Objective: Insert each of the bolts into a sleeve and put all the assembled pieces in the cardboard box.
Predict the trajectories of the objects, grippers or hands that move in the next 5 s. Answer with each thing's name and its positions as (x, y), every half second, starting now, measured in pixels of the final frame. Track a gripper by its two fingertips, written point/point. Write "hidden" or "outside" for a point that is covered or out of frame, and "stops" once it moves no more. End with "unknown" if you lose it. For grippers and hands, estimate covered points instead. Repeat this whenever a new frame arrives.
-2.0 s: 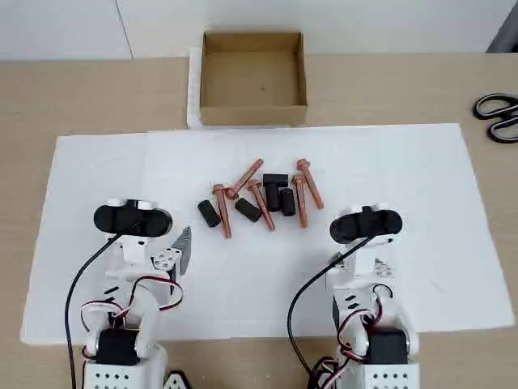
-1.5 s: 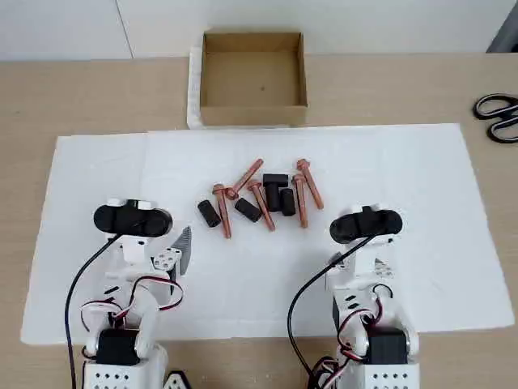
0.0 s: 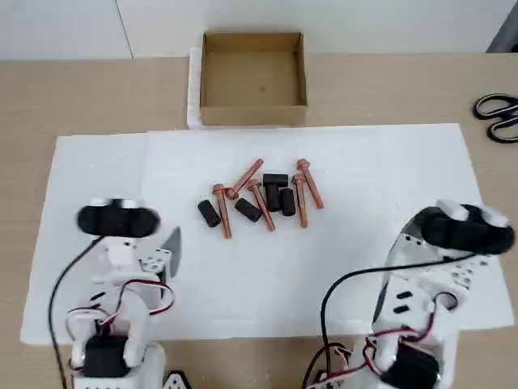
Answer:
left gripper: (151, 223)/(179, 225) (130, 211)/(160, 211) (135, 213)/(165, 213) (143, 214)/(173, 214) (150, 213)/(180, 214) (118, 218)/(145, 206) (109, 220)/(135, 206) stops
right gripper: (422, 211)/(437, 213) (422, 209)/(439, 210) (349, 205)/(368, 201) (306, 195)/(326, 189) (274, 182)/(297, 177) (236, 187)/(258, 176) (204, 201)/(227, 188) (199, 214)/(221, 201) (196, 216)/(218, 203) (194, 220)/(216, 205) (195, 220)/(214, 207)

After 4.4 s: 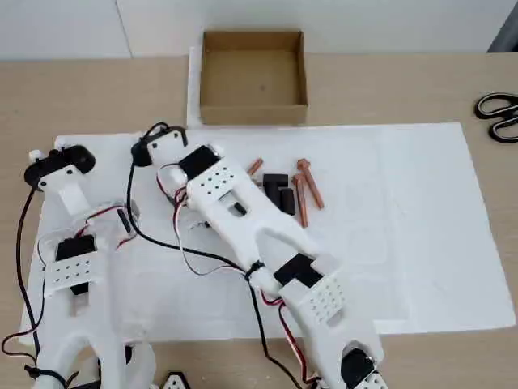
black cylindrical sleeve: (206, 216) (206, 216) (206, 217) (213, 215) (251, 201) (289, 186) (320, 182) (341, 193) (349, 197) stops
left gripper: (109, 220)/(135, 206) (109, 220)/(135, 206) (109, 220)/(135, 206) (113, 218)/(139, 204) (134, 204)/(162, 195) (155, 191)/(185, 187) (177, 185)/(209, 184) (201, 192)/(234, 190) (207, 199)/(242, 187) (206, 204)/(242, 188) (197, 206)/(236, 194)
right gripper: (194, 220)/(216, 205) (195, 220)/(214, 207) (196, 220)/(213, 209) (204, 216)/(219, 207) (242, 200)/(258, 193) (279, 184)/(296, 179) (310, 178)/(328, 175) (331, 188)/(349, 185) (339, 192)/(358, 190) stops

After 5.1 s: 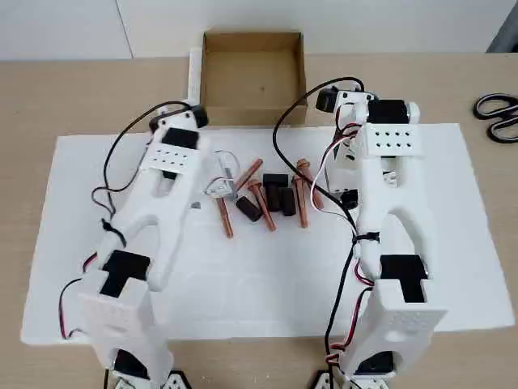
black cylindrical sleeve: (348, 195) (343, 194) (341, 194) (340, 190) (343, 181) (350, 176) (371, 186) (377, 198) (372, 197) (321, 203) (305, 207)
copper-colored bolt: (223, 211) (207, 216) (207, 214) (203, 209) (196, 198) (188, 183) (175, 150) (164, 139) (164, 158) (202, 131) (228, 128)
left gripper: (195, 206)/(234, 195) (187, 210)/(222, 199) (192, 207)/(214, 200) (194, 200)/(207, 195) (191, 185)/(204, 182) (186, 165)/(198, 164) (173, 127)/(185, 128) (162, 113)/(176, 114) (163, 130)/(177, 132) (200, 106)/(217, 108) (223, 104)/(241, 103)
right gripper: (338, 190)/(357, 188) (333, 190)/(352, 187) (331, 190)/(350, 187) (330, 186)/(349, 183) (332, 178)/(353, 175) (338, 174)/(360, 170) (356, 187)/(384, 184) (365, 193)/(390, 190) (359, 196)/(384, 191) (308, 207)/(332, 199) (293, 208)/(316, 201)

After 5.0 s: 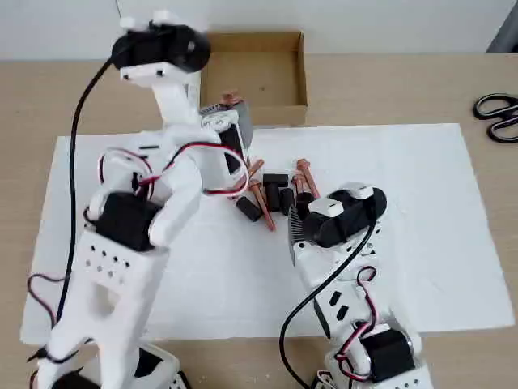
black cylindrical sleeve: (305, 207) (295, 211) (284, 215) (277, 221) (276, 221) (274, 222) (274, 222) hidden hidden (278, 224) (299, 199)
copper-colored bolt: (228, 128) (242, 147) (256, 165) (256, 168) (258, 172) (262, 188) (264, 200) (265, 208) (270, 214) (276, 218) (299, 192)
left gripper: (223, 104)/(241, 103) (238, 127)/(256, 128) (253, 151)/(271, 152) (253, 153)/(271, 155) (253, 157)/(271, 159) (255, 175)/(273, 177) (256, 189)/(274, 191) (255, 198)/(274, 199) (254, 204)/(279, 210) (232, 191)/(270, 198) (182, 178)/(226, 174)
right gripper: (293, 208)/(316, 201) (283, 212)/(306, 204) (273, 216)/(295, 207) (266, 223)/(287, 214) (266, 224)/(287, 215) (265, 224)/(286, 215) (264, 225)/(284, 216) (262, 225)/(282, 216) (263, 225)/(283, 216) (268, 223)/(289, 214) (289, 196)/(310, 190)

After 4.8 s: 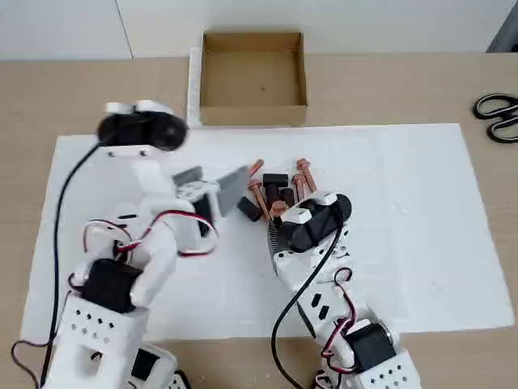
black cylindrical sleeve: (280, 224) (328, 162) (317, 32) (278, 48) hidden hidden hidden hidden hidden (295, 99) (295, 99)
copper-colored bolt: (279, 218) (328, 152) (316, 23) (276, 39) hidden hidden (295, 86) stops
left gripper: (200, 168)/(247, 167) (154, 194)/(195, 184) (148, 198)/(188, 186) (148, 198)/(188, 186) (149, 203)/(188, 191) stops
right gripper: (270, 222)/(291, 214) (318, 157)/(339, 153) (307, 32)/(327, 28) (268, 50)/(287, 45) (265, 56)/(297, 49) (261, 70)/(296, 64) (237, 98)/(273, 87) (234, 141)/(269, 128) (231, 181)/(263, 166) (227, 206)/(256, 189) (229, 210)/(257, 195)

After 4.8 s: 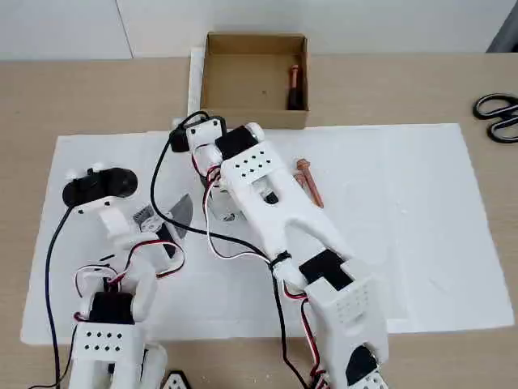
black cylindrical sleeve: hidden hidden hidden hidden hidden hidden hidden (318, 176) (331, 174) (331, 175) (330, 183)
left gripper: (150, 206)/(189, 194) (150, 206)/(189, 194) (150, 206)/(189, 195) (150, 207)/(189, 195) (150, 207)/(189, 196) (150, 208)/(190, 196) (154, 207)/(194, 196) (172, 199)/(214, 194) (222, 199)/(258, 199) (239, 204)/(274, 193) (233, 204)/(267, 187)
right gripper: (228, 209)/(257, 193) (231, 212)/(256, 198) (234, 216)/(255, 203) (236, 219)/(254, 208) (247, 206)/(265, 196) (257, 193)/(275, 185) (273, 182)/(291, 175) (308, 176)/(327, 172) (321, 174)/(340, 171) (321, 175)/(339, 172) (321, 183)/(339, 179)

